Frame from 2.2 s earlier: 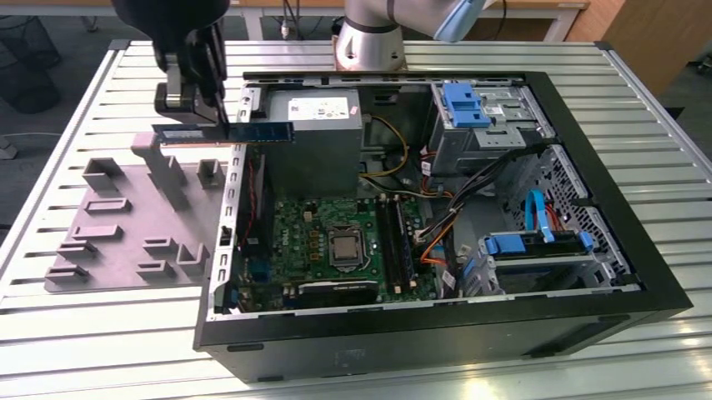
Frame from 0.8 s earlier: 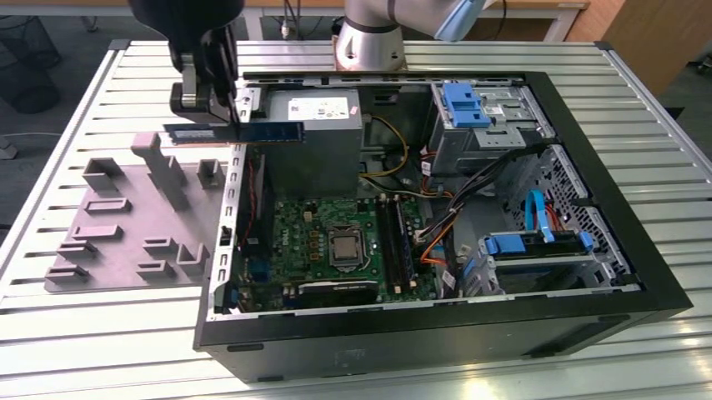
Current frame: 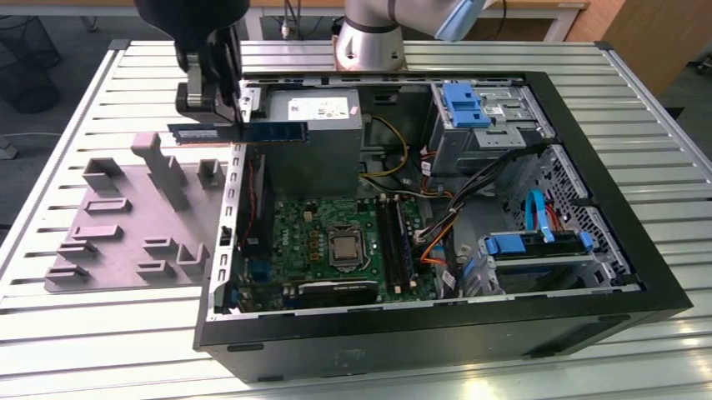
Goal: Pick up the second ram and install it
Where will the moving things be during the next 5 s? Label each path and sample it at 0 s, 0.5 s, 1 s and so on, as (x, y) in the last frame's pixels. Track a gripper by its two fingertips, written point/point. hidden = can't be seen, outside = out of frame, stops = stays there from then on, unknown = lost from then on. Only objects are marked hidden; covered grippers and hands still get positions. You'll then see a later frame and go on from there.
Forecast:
blue RAM stick: (238, 133) (241, 133) (244, 133) (247, 133) (250, 133) (252, 133) (256, 133) (261, 133) (266, 132) (269, 132) (273, 132)
gripper: (235, 137)/(234, 140) (237, 137)/(237, 140) (240, 137)/(239, 140) (242, 137)/(242, 140) (245, 137)/(245, 140) (249, 137)/(248, 140) (253, 137)/(253, 139) (258, 137)/(258, 139) (262, 137)/(262, 139) (266, 136)/(265, 139) (268, 136)/(268, 139)

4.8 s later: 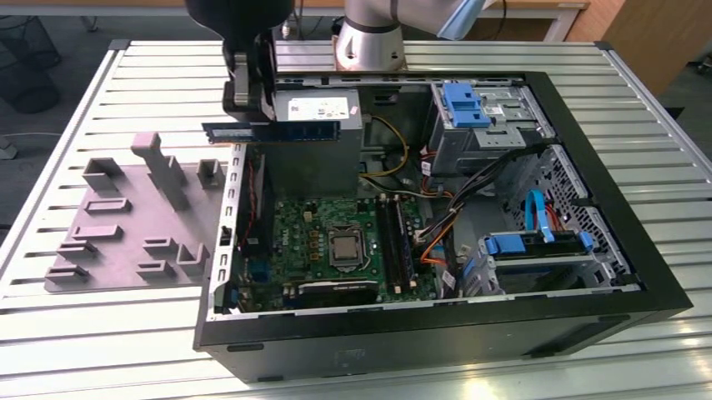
blue RAM stick: (271, 132) (275, 132) (277, 132) (279, 132) (281, 132) (283, 132) (292, 131) (300, 131) (308, 131) (315, 131) (321, 131)
gripper: (267, 136)/(267, 139) (270, 136)/(270, 139) (273, 136)/(272, 139) (273, 136)/(273, 139) (275, 136)/(274, 139) (279, 136)/(278, 139) (287, 136)/(287, 138) (297, 135)/(296, 138) (304, 135)/(304, 138) (311, 135)/(311, 138) (317, 135)/(317, 138)

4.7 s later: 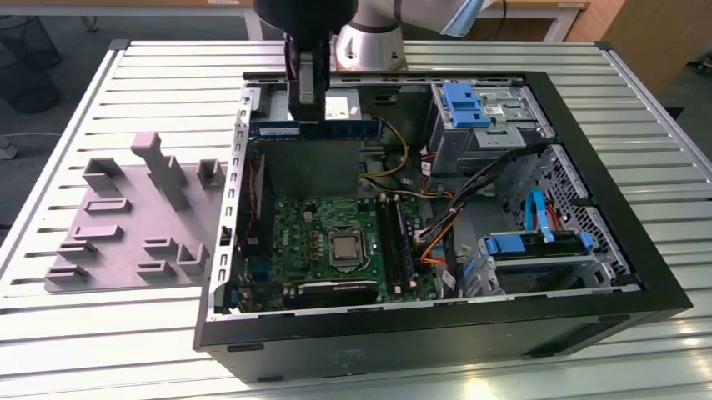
blue RAM stick: (317, 131) (323, 130) (330, 130) (338, 130) (346, 130) (354, 130) (358, 130) stops
gripper: (313, 135)/(313, 138) (319, 135)/(319, 138) (324, 135)/(324, 137) (332, 135)/(332, 137) (340, 134)/(341, 137) (349, 134)/(349, 137) stops

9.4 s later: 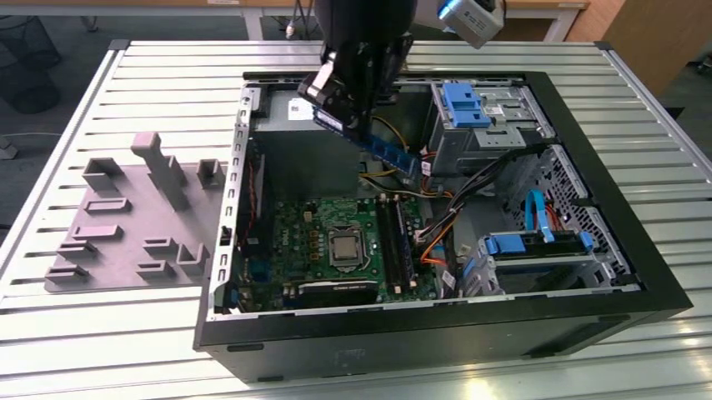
gripper: (356, 140)/(354, 142) (357, 140)/(354, 142) (357, 141)/(354, 143) (357, 142)/(354, 144) (358, 143)/(355, 144) (358, 144)/(355, 145) (358, 145)/(355, 146) (359, 146)/(355, 146) (359, 146)/(355, 147) (359, 148)/(356, 148) (368, 149)/(364, 149)

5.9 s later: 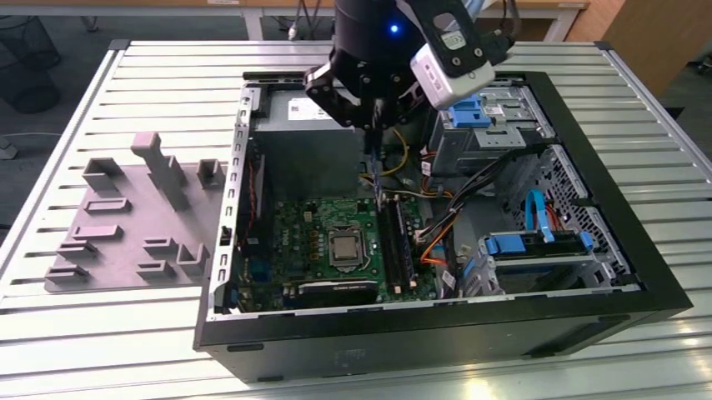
blue RAM stick: (373, 154) (381, 157) (387, 161) (390, 166) (390, 170) (389, 171) (389, 171) (389, 172) (389, 176) (390, 179) (392, 181)
gripper: (374, 153)/(370, 153) (382, 154)/(378, 154) (388, 157)/(384, 157) (388, 162)/(385, 162) (388, 165)/(384, 165) (388, 165)/(384, 165) (388, 165)/(384, 165) (387, 166)/(384, 166) (386, 171)/(383, 171) stops

